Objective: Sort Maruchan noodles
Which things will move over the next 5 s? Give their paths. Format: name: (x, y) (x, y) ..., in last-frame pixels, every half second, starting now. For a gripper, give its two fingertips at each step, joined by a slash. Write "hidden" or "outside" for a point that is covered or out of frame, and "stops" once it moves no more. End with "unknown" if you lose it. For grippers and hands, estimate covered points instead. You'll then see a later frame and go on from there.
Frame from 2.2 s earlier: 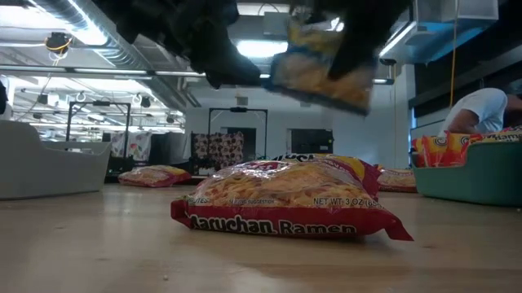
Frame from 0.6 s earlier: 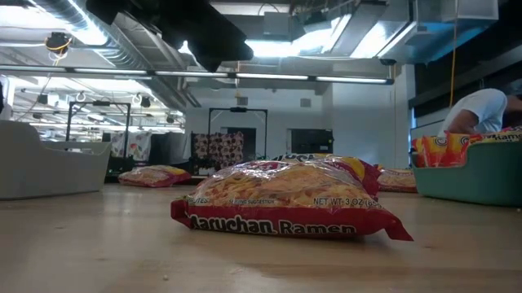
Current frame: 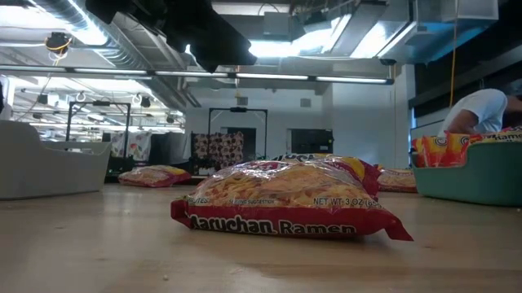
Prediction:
red roast beef ramen packet: (287, 198) (287, 198) (287, 198) (287, 198) (287, 198) (287, 198) (287, 198) (287, 198) (290, 196) (297, 193) (304, 189)
robot's left gripper: (254, 59)/(248, 48) (254, 59)/(248, 48) (254, 59)/(248, 48) (254, 59)/(248, 48) (254, 59)/(248, 48) (255, 58)/(249, 47) (258, 65)/(252, 54) (242, 112)/(236, 95) (226, 174)/(198, 153) (244, 194)/(233, 185) (253, 186)/(246, 179)
robot's right gripper: outside outside outside outside outside outside outside (390, 104)/(381, 122) (312, 141)/(321, 179) (304, 164)/(320, 212) (305, 166)/(317, 204)

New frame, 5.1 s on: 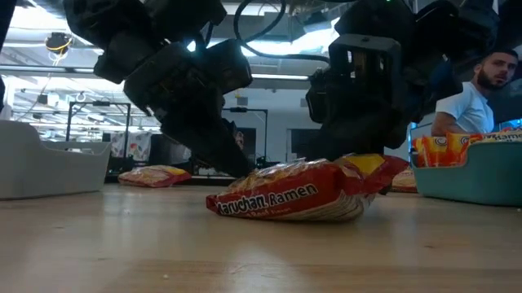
red roast beef ramen packet: (305, 189) (285, 175) (267, 158) (256, 146) (264, 154) (261, 156) (258, 157) (249, 150) (203, 102) (114, 90) (78, 118)
robot's left gripper: (254, 182)/(247, 174) (252, 126)/(247, 111) (258, 129)/(256, 105) (261, 127)/(255, 96) (263, 128)/(257, 107) (256, 146)/(250, 132) (257, 159)/(253, 152) (253, 155)/(251, 153) (210, 100)/(209, 98) (116, 83)/(114, 82) (78, 121)/(76, 121)
robot's right gripper: (305, 171)/(315, 201) (296, 163)/(296, 167) (269, 138)/(269, 138) (259, 125)/(259, 125) (264, 130)/(264, 130) (257, 122)/(257, 122) (255, 122)/(255, 123) (294, 102)/(287, 114) (334, 112)/(324, 118) (335, 118)/(325, 126) (334, 116)/(324, 124)

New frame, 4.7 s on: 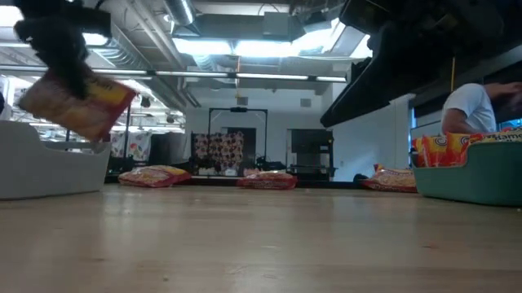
red roast beef ramen packet: (78, 101) (78, 129) (107, 139) (114, 147) (113, 153) (115, 153) (121, 151) (116, 152) (117, 153) (121, 155) (125, 157)
white plastic basket: (39, 161) (45, 161) (64, 161) (72, 162) (72, 162) (72, 162) (82, 163) (91, 163) (94, 164) stops
robot's left gripper: (87, 97)/(86, 96) (83, 123)/(81, 124) (113, 139)/(113, 140) (113, 141)/(114, 143) (116, 143)/(117, 144) (115, 152)/(115, 152) (133, 136)/(133, 136) (125, 140)/(125, 140) (134, 141)/(134, 141) (140, 137)/(138, 141) (200, 106)/(201, 106)
robot's right gripper: (334, 116)/(325, 124) (334, 116)/(324, 124) (333, 115)/(323, 123) (331, 112)/(321, 120) (331, 111)/(321, 120) (331, 111)/(321, 120) (332, 111)/(322, 120) (332, 111)/(322, 120) (333, 108)/(321, 118) (330, 104)/(319, 115) (284, 125)/(290, 123)

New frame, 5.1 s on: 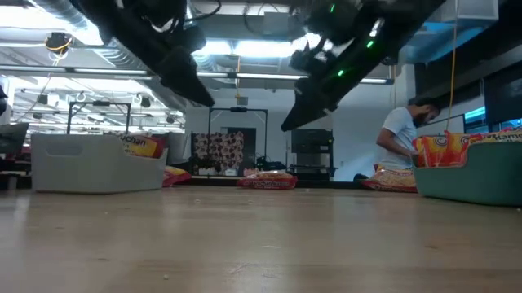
red roast beef ramen packet: (268, 181) (268, 180) (267, 175) (263, 171) (258, 176) (257, 180) (271, 182) (273, 182) (268, 181) (264, 180) (263, 179)
robot's left gripper: (212, 105)/(213, 105) (233, 124)/(234, 124) (235, 126)/(236, 125) (234, 127)/(235, 126) (230, 130)/(234, 128) (245, 151)/(256, 149) (257, 181)/(267, 176) (262, 163)/(270, 157) (246, 159)/(254, 157) (246, 161)/(254, 156) (259, 152)/(266, 138)
robot's right gripper: (282, 129)/(289, 128) (278, 155)/(280, 155) (284, 176)/(284, 176) (291, 191)/(291, 191) (305, 159)/(305, 159) (295, 146)/(295, 146) (298, 151)/(298, 151) (292, 149)/(292, 149) (274, 175)/(274, 175) (278, 185)/(278, 185) (280, 186)/(280, 186)

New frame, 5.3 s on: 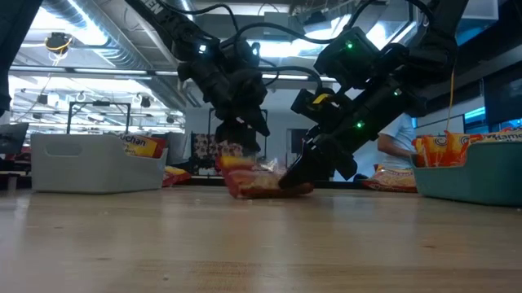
red roast beef ramen packet: (262, 179) (257, 183) (260, 180) (258, 169) (259, 168) (259, 168) (259, 168) (227, 150) (173, 120) (125, 115) (137, 140)
white plastic basket: (98, 164) (98, 164) (98, 164) (98, 164) (98, 164) (98, 164) (98, 164) (98, 164) (98, 164) (98, 164) (109, 164)
robot's left gripper: (260, 150)/(268, 135) (249, 162)/(259, 155) (253, 160)/(262, 152) (251, 162)/(259, 152) (255, 159)/(264, 144) (254, 170)/(264, 156) (259, 168)/(263, 162) (255, 152)/(255, 151) (194, 102)/(194, 102) (137, 111)/(136, 110) (141, 140)/(140, 140)
robot's right gripper: (280, 186)/(280, 186) (273, 174)/(273, 174) (265, 177)/(265, 177) (274, 186)/(274, 186) (274, 185)/(274, 185) (273, 184)/(273, 184) (273, 184)/(273, 184) (280, 152)/(280, 152) (288, 142)/(288, 142) stops

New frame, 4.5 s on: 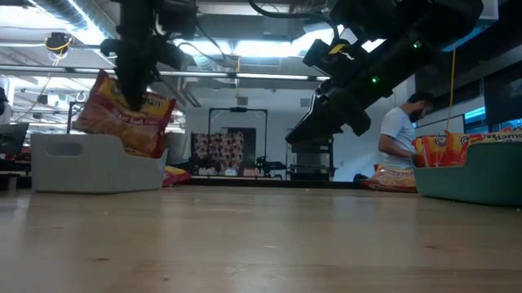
red roast beef ramen packet: (126, 157) (135, 158) (150, 158) (150, 158) (154, 159) stops
red roast beef ramen packet: (125, 115) (137, 140) (147, 148) (141, 157) stops
white plastic basket: (98, 164) (109, 164) (130, 165) (130, 165) (136, 165) stops
red-orange ramen packet: (395, 180) (395, 180) (395, 180) (395, 180) (395, 180) (395, 180) (395, 180) (395, 180) (394, 180) (389, 180) (372, 181)
robot's left gripper: (137, 111)/(136, 110) (141, 140)/(140, 140) (153, 149)/(152, 149) (145, 155)/(142, 158) (162, 142)/(161, 144) (214, 110)/(214, 109) (256, 106)/(256, 103) (254, 116)/(254, 113) (257, 112)/(256, 110) stops
robot's right gripper: (287, 141)/(287, 141) (287, 142)/(287, 142) (287, 143)/(287, 143) (286, 142)/(286, 142) (284, 141)/(284, 141) (285, 140)/(285, 140) (313, 143)/(314, 143) (366, 152)/(366, 152) (389, 164)/(389, 164) (390, 177)/(390, 177) (363, 180)/(363, 180)

